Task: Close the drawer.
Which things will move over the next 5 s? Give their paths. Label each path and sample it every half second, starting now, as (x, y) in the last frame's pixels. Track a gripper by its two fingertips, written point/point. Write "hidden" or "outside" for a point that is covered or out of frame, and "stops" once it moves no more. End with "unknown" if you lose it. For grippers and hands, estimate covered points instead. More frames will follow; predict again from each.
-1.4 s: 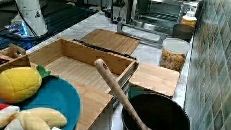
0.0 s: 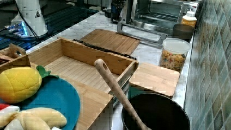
wooden drawer with black handle: (83, 69) (83, 69) (83, 69) (83, 69) (80, 71) (71, 78) (63, 84) (55, 91) (47, 98) stops
black robot gripper: (115, 21)/(117, 20) (113, 32)/(115, 31) (112, 42)/(113, 42) (107, 49)/(108, 48) (100, 54)/(102, 53) (93, 60)/(94, 59) (85, 66)/(86, 65) (76, 71)/(78, 71) (67, 76)/(69, 76) stops

